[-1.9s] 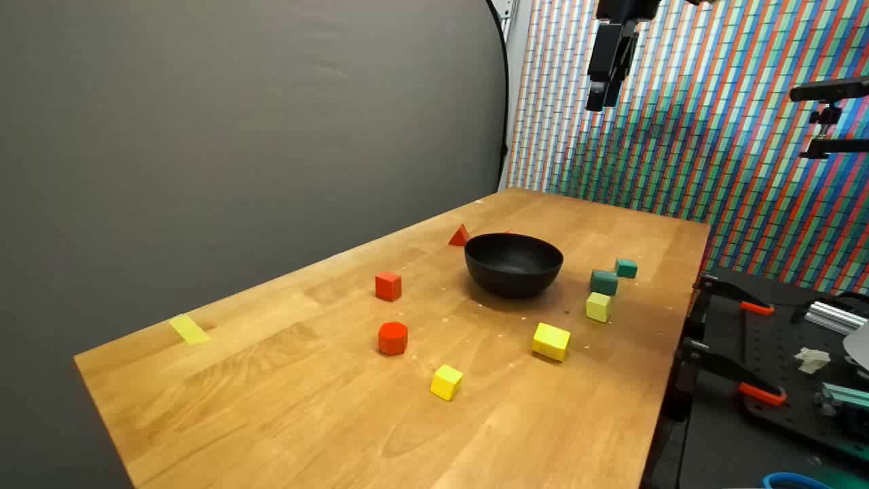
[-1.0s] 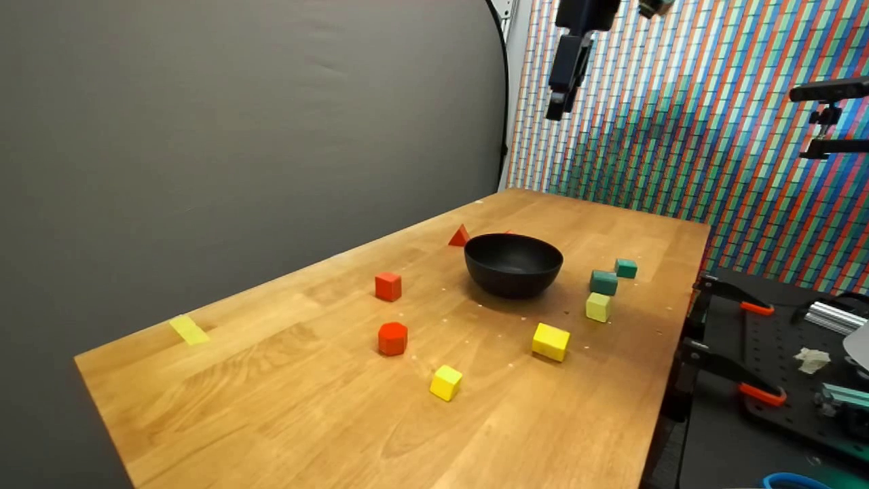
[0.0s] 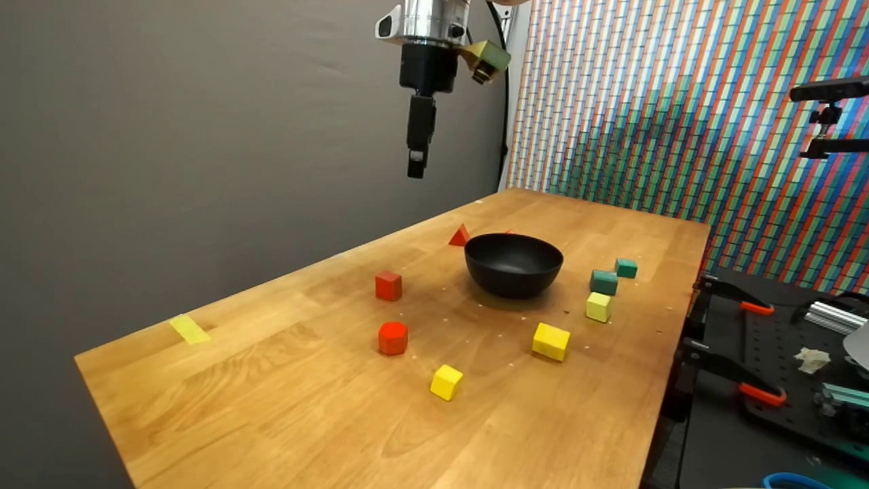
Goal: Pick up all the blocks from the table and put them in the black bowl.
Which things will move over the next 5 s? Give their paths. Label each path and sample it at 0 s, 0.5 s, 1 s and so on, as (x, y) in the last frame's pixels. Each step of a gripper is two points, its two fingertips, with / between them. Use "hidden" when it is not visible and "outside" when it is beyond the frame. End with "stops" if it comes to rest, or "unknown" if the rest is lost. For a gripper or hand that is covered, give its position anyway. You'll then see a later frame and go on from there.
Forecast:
red cube: (388, 285) (388, 285) (388, 285) (392, 275) (437, 225) (505, 234) (526, 265) stops
gripper: (420, 168)/(416, 178) (420, 234)/(401, 251) (397, 279)/(381, 296) (385, 277)/(377, 286) (439, 220)/(430, 226) (497, 223)/(487, 228) (478, 201)/(453, 217) (484, 175)/(463, 198) (488, 183)/(466, 204) (476, 218)/(457, 235) (468, 235)/(458, 246)

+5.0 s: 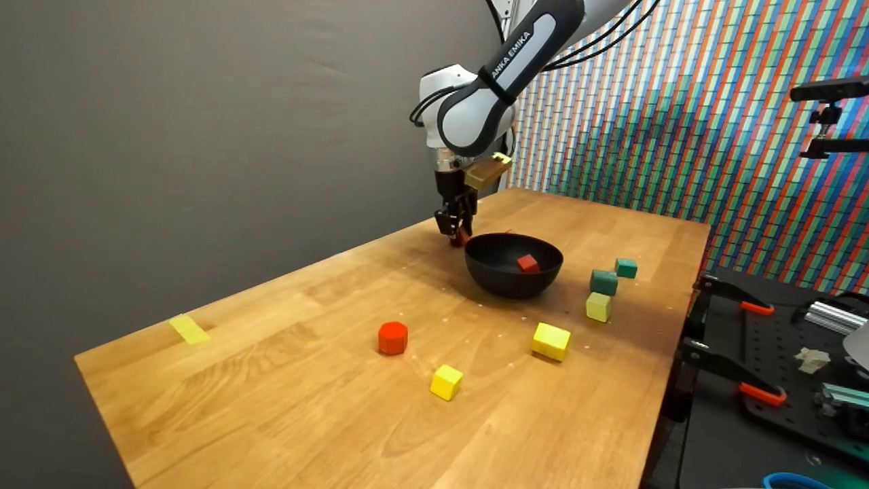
red triangular block: (462, 238) (457, 214) (493, 226) (509, 242) (508, 259) (508, 268) stops
red cylindrical block: (392, 338) (392, 338) (392, 338) (392, 338) (392, 338) (392, 338) (392, 338) (394, 323) (398, 292) (425, 242) (490, 214)
gripper: (468, 235)/(458, 246) (466, 214)/(456, 224) (502, 206)/(489, 216) (510, 249)/(490, 259) (492, 230)/(460, 250) (445, 248)/(411, 271) (421, 308)/(389, 341) (410, 337)/(388, 366) (403, 331)/(389, 347) (432, 242)/(418, 252) (512, 215)/(498, 222)

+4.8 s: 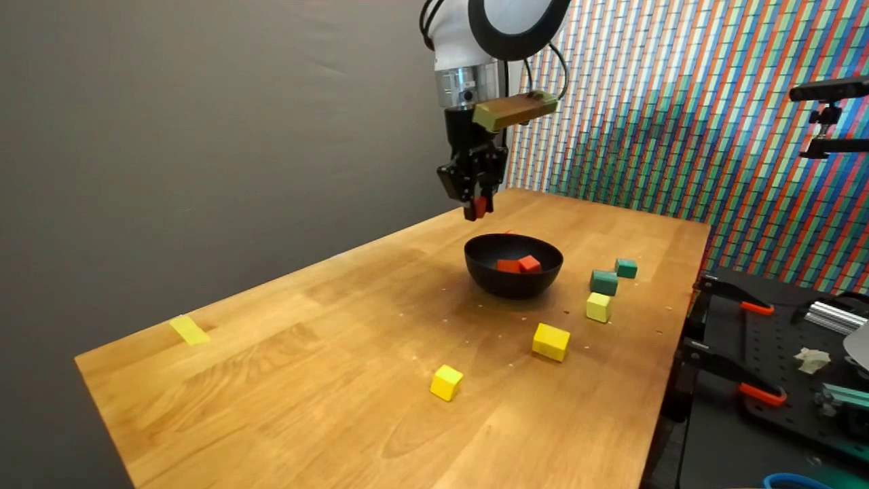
red cylindrical block: (475, 206) (512, 224) (510, 244) (505, 264) stops
large yellow block: (550, 341) (550, 341) (550, 341) (550, 341) (550, 341) (550, 341) (550, 341) (554, 335) (537, 262) (529, 262) (522, 274)
gripper: (485, 212)/(470, 219) (526, 225)/(511, 233) (538, 200)/(503, 215) (556, 236)/(533, 264) (590, 267)/(584, 308) (577, 299)/(564, 335) (558, 320)/(545, 354) (557, 334)/(549, 352) (545, 264)/(527, 275) (521, 231)/(500, 239) (520, 241)/(479, 263)

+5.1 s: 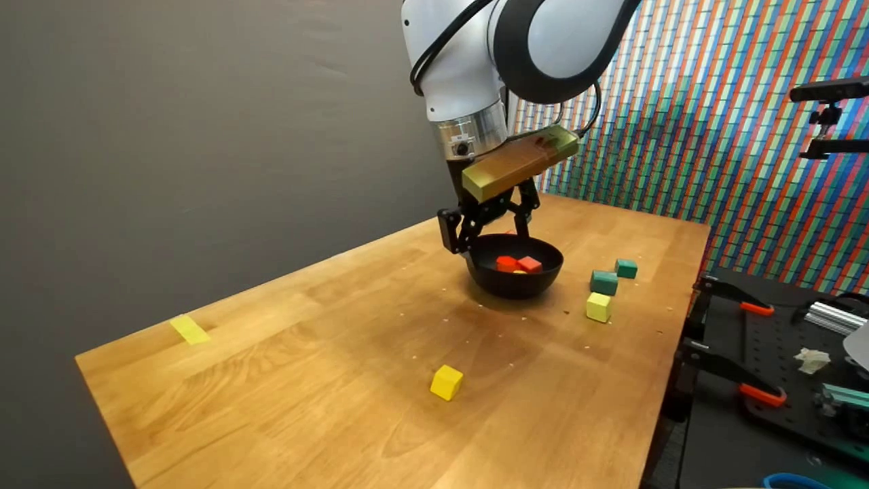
small yellow cube: (447, 382) (447, 382) (447, 382) (447, 382) (447, 382) (447, 382) (447, 382) (444, 383) (465, 295) (486, 263) (497, 259)
gripper: (521, 238)/(476, 265) (526, 216)/(490, 249) (481, 241)/(451, 270) (427, 320)/(403, 355) (435, 379)/(419, 424) (449, 368)/(430, 418) (457, 370)/(441, 416) (445, 387)/(438, 407) (458, 305)/(451, 314) (493, 211)/(486, 216) (523, 227)/(502, 241)

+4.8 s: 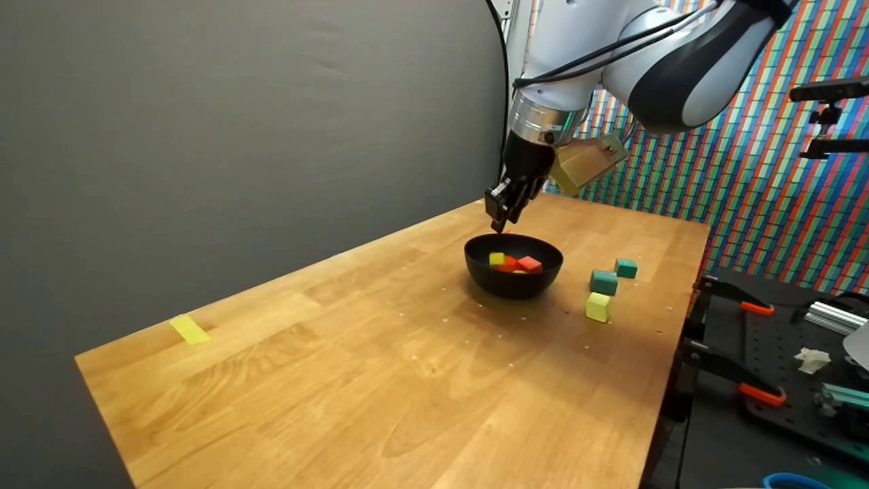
gripper: (509, 221)/(496, 230) (543, 229)/(511, 247) (526, 195)/(488, 210) (503, 183)/(466, 187) (517, 178)/(482, 185) (540, 199)/(503, 211) (537, 233)/(498, 240) (533, 237)/(506, 243) (516, 240)/(510, 241) (506, 235)/(498, 237) (512, 237)/(494, 240)

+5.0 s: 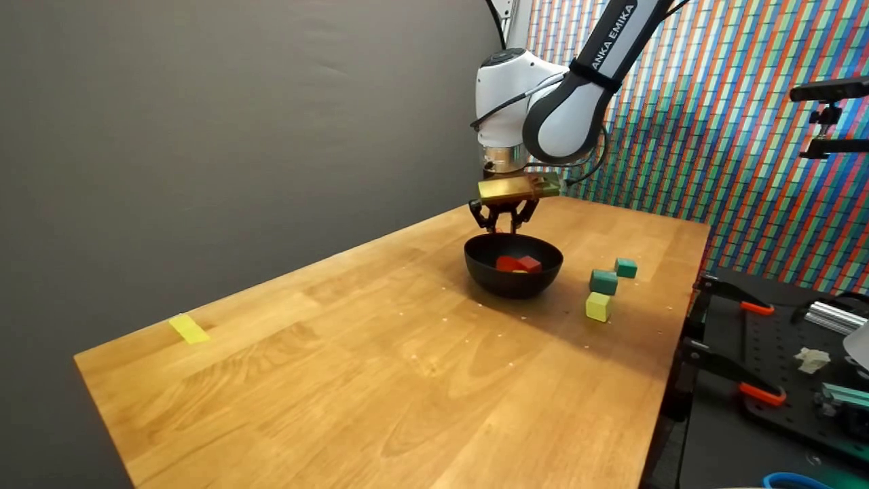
red block: (500, 238) (499, 238) (498, 238) (498, 238) (501, 225) (504, 209) (506, 193) (490, 254) stops
gripper: (512, 237)/(494, 240) (512, 235)/(483, 240) (528, 225)/(493, 226) (524, 235)/(488, 235) (511, 243)/(494, 243) (512, 237)/(495, 237) (515, 198)/(496, 198) (521, 220)/(495, 222) (521, 209)/(479, 207) (519, 221)/(481, 220) (498, 238)/(475, 239)

